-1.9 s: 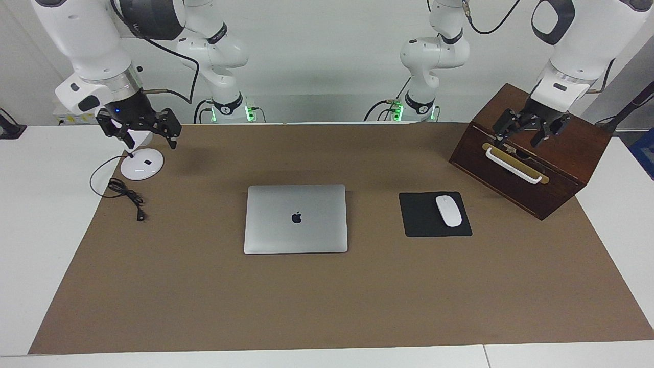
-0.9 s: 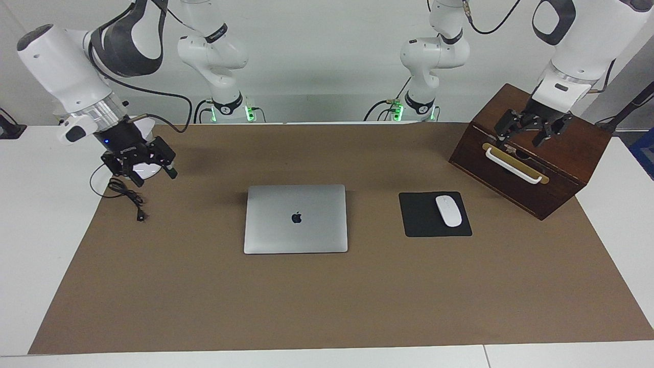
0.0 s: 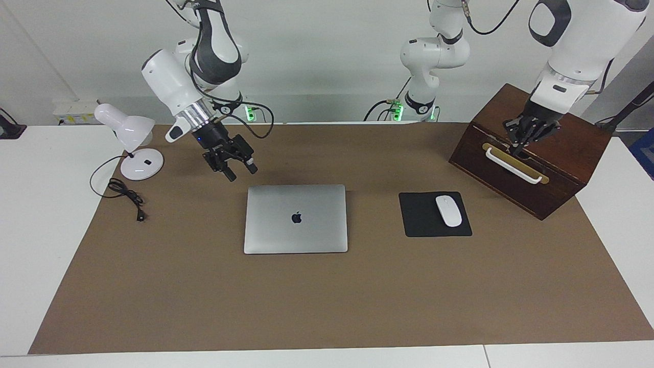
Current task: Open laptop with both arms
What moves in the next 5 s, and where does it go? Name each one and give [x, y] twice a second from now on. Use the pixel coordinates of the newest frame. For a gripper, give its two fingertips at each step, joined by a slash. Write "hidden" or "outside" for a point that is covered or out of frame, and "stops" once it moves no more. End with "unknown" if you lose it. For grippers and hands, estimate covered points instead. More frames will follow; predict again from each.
robot's left gripper: [514, 150]/[516, 150] [475, 169]/[475, 169] [438, 172]/[439, 172] [409, 168]/[410, 168] [388, 172]/[388, 172] [369, 181]/[369, 181] [357, 180]/[357, 180] [348, 183]/[348, 183] [342, 190]/[342, 190] [339, 194]/[339, 194] [338, 195]/[338, 195]
robot's right gripper: [234, 180]/[254, 173] [262, 173]/[277, 171] [269, 170]/[279, 172] [266, 178]/[276, 183] [266, 180]/[277, 186] [267, 182]/[278, 188] [268, 186]/[279, 192] stops

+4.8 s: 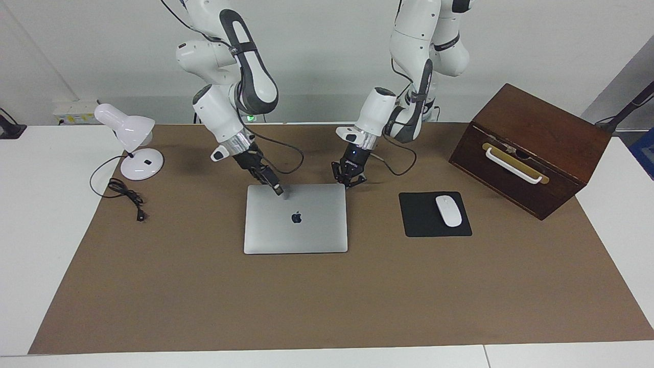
robot's right gripper: [268, 188]/[280, 194] [269, 189]/[281, 195] [272, 194]/[284, 199] [275, 200]/[287, 203] [274, 209]/[285, 213] [272, 219]/[282, 222] [266, 227]/[276, 231] [265, 238]/[275, 243] [267, 235]/[277, 237] [259, 211]/[280, 204] [198, 202]/[232, 195]

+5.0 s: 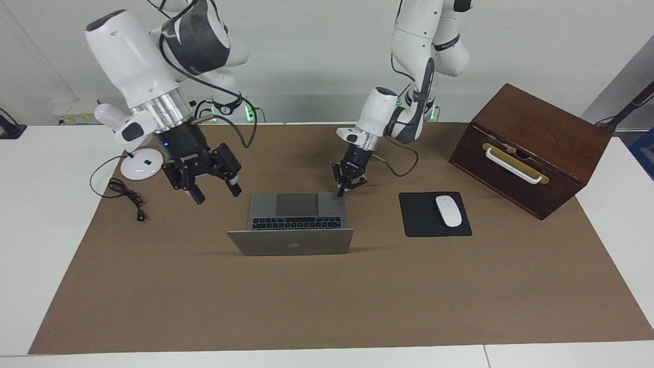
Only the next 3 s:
robot's left gripper: [339, 197]/[340, 197] [356, 189]/[357, 189] [398, 177]/[404, 179] [440, 164]/[472, 167] [486, 146]/[518, 145] stops
robot's right gripper: [202, 202]/[236, 195] [127, 169]/[169, 167] [126, 149]/[167, 147] [131, 144]/[171, 143] [133, 138]/[172, 136] stops

